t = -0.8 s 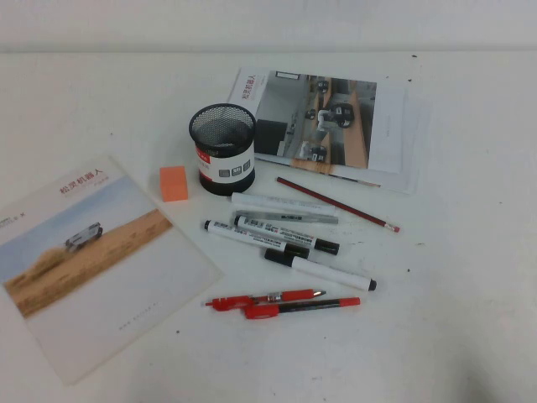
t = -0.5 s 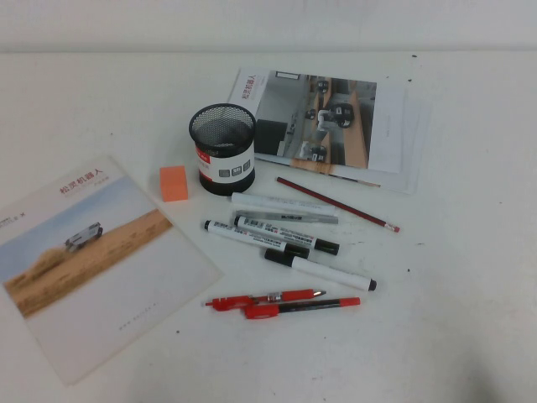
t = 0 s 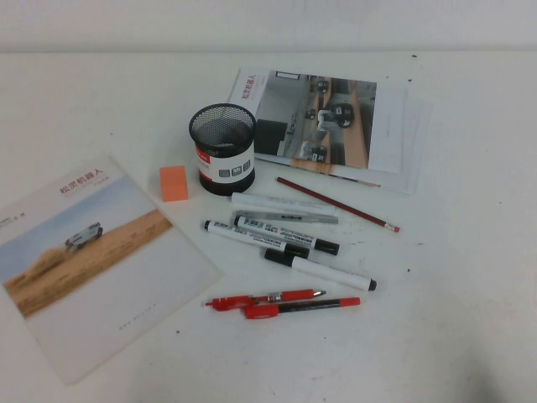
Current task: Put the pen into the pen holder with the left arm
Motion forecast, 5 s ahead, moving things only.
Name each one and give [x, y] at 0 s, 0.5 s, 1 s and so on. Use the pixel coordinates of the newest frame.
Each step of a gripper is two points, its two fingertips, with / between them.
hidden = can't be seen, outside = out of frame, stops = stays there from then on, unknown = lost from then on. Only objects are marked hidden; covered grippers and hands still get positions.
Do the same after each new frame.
robot's left gripper: outside outside outside outside outside outside outside outside [162, 234]/[162, 234] [272, 284]/[272, 284] [302, 292]/[305, 302]

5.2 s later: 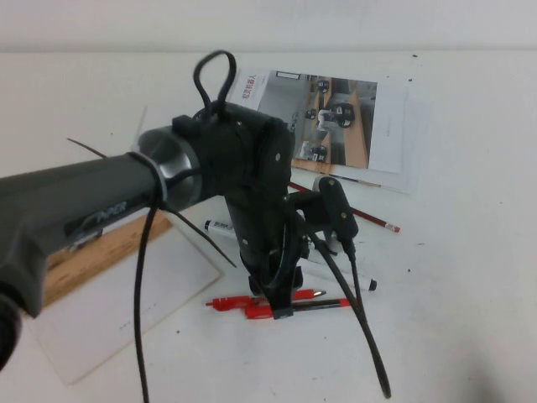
red retractable pen: [263, 299] [263, 296] [263, 296] [261, 262] [249, 114] [196, 43] [212, 90] [219, 115] [226, 145] [228, 150] [233, 147]
robot's left gripper: [292, 282]/[295, 297] [281, 281]/[284, 296] [282, 290]/[283, 296] [283, 268]/[284, 273] [264, 87]/[268, 91] [204, 37]/[210, 38] [227, 87]/[232, 88] [222, 98]/[237, 100] [199, 87]/[205, 88] [143, 143]/[143, 143] [68, 272]/[68, 272]

